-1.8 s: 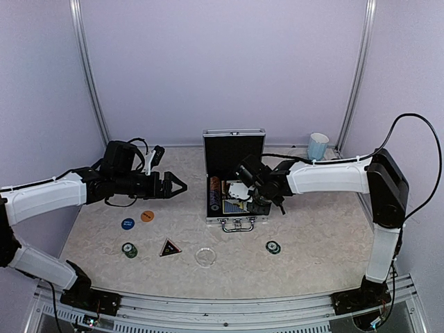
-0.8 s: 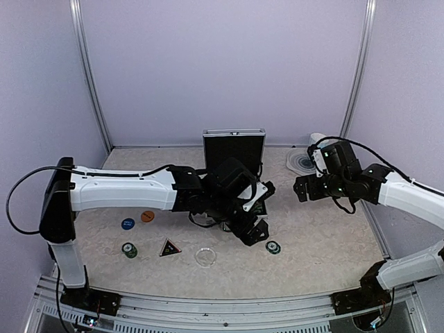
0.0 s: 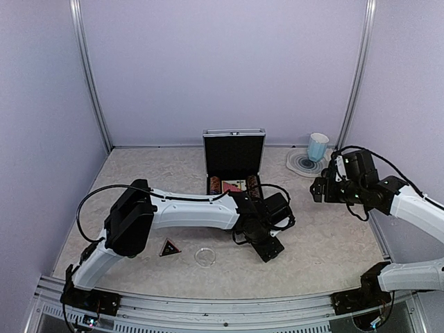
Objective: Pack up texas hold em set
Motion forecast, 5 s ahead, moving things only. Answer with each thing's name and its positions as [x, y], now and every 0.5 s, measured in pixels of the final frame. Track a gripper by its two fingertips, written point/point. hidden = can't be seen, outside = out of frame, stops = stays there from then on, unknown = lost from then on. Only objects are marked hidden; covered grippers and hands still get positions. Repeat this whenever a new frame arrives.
robot's left gripper: [262, 240]/[275, 258] [266, 243]/[276, 257] [269, 245]/[278, 258] [271, 246]/[279, 259] [271, 246]/[280, 259] [274, 247]/[280, 256] [274, 245]/[282, 257] [276, 247]/[282, 256] [273, 247]/[279, 256] [271, 242]/[277, 251] [274, 233]/[280, 243]
robot's right gripper: [311, 188]/[337, 190] [313, 187]/[338, 188] [313, 187]/[338, 188] [312, 187]/[337, 189] [312, 187]/[337, 189] [312, 186]/[337, 188] [311, 186]/[336, 188] [310, 186]/[334, 188] [308, 198]/[330, 202] [309, 206]/[327, 215] [302, 216]/[313, 225]

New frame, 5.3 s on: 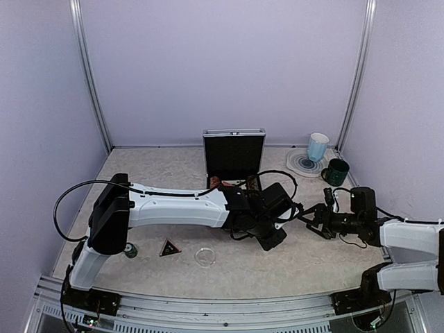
green poker chip: hidden hidden hidden hidden hidden hidden hidden hidden hidden [265, 187] [259, 196]
robot's left gripper: [273, 232]/[280, 241] [274, 230]/[281, 240] [274, 229]/[281, 238] [273, 230]/[279, 240] [270, 231]/[277, 240] [270, 230]/[277, 239] [270, 228]/[277, 238] [270, 228]/[277, 238] [262, 221]/[280, 244] [205, 189]/[229, 200] [192, 189]/[214, 194]
robot's right gripper: [299, 215]/[307, 225] [289, 219]/[296, 228] [281, 223]/[286, 231] [276, 226]/[279, 230] [272, 227]/[274, 229] [272, 227]/[274, 230] [275, 231]/[276, 234] [274, 231]/[275, 232] [272, 226]/[272, 226] [269, 181]/[269, 181] [259, 194]/[259, 194]

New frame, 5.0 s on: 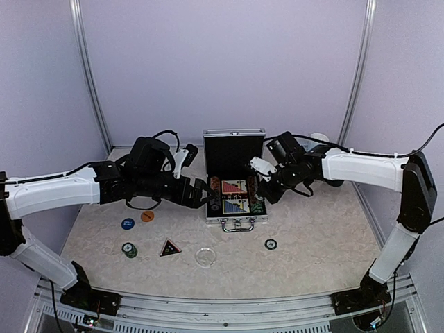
green poker chip: [259, 196] hidden hidden hidden hidden hidden [257, 206] hidden hidden hidden hidden
robot's left gripper: [192, 189]/[215, 195] [191, 192]/[214, 196] [192, 193]/[214, 197] [192, 193]/[214, 197] [193, 195]/[215, 199] [197, 195]/[219, 199] [247, 210]/[270, 227] [262, 239]/[277, 258] [263, 242]/[275, 257] [264, 240]/[273, 251] [266, 240]/[274, 250]
robot's right gripper: [259, 193]/[259, 193] [260, 202]/[260, 202] [258, 207]/[259, 207] [259, 209]/[259, 209] [255, 218]/[257, 209] [257, 197]/[267, 180] [281, 201]/[305, 192] [301, 192]/[326, 192] [300, 197]/[324, 197] [298, 201]/[322, 200] [297, 201]/[322, 200]

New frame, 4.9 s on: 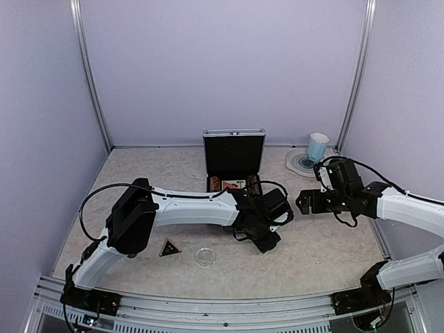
green poker chip: hidden hidden [275, 245] [275, 245] hidden hidden hidden hidden [326, 236] stops
robot's left gripper: [265, 240]/[273, 249] [267, 240]/[275, 250] [270, 240]/[277, 247] [268, 238]/[276, 248] [267, 241]/[277, 253] [270, 243]/[279, 254] [272, 243]/[280, 253] [274, 244]/[280, 252] [274, 244]/[280, 252] [263, 238]/[275, 252] [243, 209]/[266, 227]
robot's right gripper: [297, 201]/[321, 200] [298, 201]/[322, 200] [297, 201]/[321, 201] [296, 207]/[320, 207] [298, 209]/[321, 210] [298, 210]/[322, 212] [299, 212]/[322, 213] [298, 213]/[319, 218] [313, 202]/[333, 212] [318, 220]/[340, 229] [317, 229]/[340, 236]

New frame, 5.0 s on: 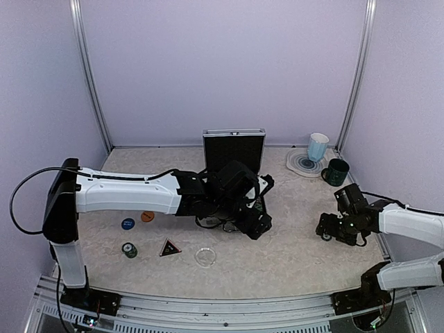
robot's left gripper: [247, 209]/[269, 227] [222, 199]/[247, 213] [218, 196]/[243, 209] [217, 197]/[243, 209] [218, 197]/[244, 209] [218, 198]/[244, 210] [218, 198]/[244, 209] [218, 197]/[243, 209] [217, 197]/[243, 208] [214, 200]/[239, 208] [217, 205]/[241, 211]
robot's right gripper: [317, 229]/[340, 237] [317, 231]/[337, 236] [306, 228]/[322, 229] [307, 231]/[325, 233] [312, 237]/[331, 240] [303, 240]/[319, 241] [294, 241]/[306, 241] [289, 242]/[303, 241] [287, 243]/[298, 241] [277, 246]/[286, 242] [265, 246]/[286, 238]

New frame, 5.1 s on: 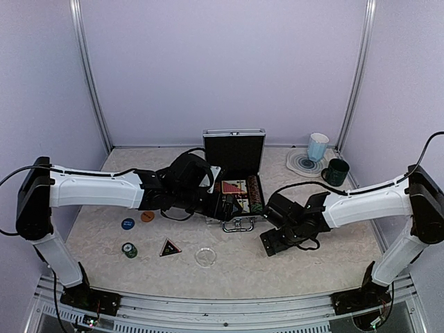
robot's right gripper: [265, 247]/[288, 237] [271, 250]/[294, 242] [272, 248]/[288, 243] [273, 247]/[284, 243] [272, 247]/[282, 243] [267, 246]/[279, 241] [267, 251]/[283, 243] [263, 251]/[279, 244] [264, 250]/[276, 244] [265, 249]/[276, 244] [264, 245]/[275, 240]

